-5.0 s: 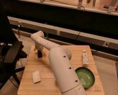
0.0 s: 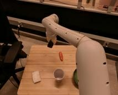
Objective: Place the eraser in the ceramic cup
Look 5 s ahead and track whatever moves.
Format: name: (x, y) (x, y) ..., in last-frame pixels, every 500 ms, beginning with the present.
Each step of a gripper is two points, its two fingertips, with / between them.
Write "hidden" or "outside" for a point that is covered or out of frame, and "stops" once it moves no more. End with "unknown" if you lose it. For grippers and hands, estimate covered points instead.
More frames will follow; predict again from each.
black eraser: (51, 44) (51, 46) (52, 48) (52, 50) (53, 52) (53, 54) (54, 56) (55, 58) (55, 60) (56, 62) (56, 65)
robot's right gripper: (52, 44)/(51, 44) (55, 45)/(54, 45) (55, 46)/(55, 45) (56, 47)/(56, 47) (57, 49)/(56, 49) (58, 51)/(57, 51) (58, 53)/(57, 53) (58, 56)/(57, 56) (58, 59)/(57, 59) (58, 62)/(57, 61) (58, 64)/(57, 63)

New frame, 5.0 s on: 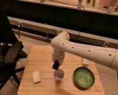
black eraser: (56, 65) (56, 65) (56, 65) (57, 66) (57, 66) (57, 67) (57, 67) (57, 67) (57, 68) stops
robot's right gripper: (58, 64)/(57, 63) (57, 65)/(57, 65) (58, 66)/(57, 66) (58, 67)/(57, 66) (58, 67)/(57, 66) (58, 67)/(57, 67) (58, 67)/(57, 67) stops

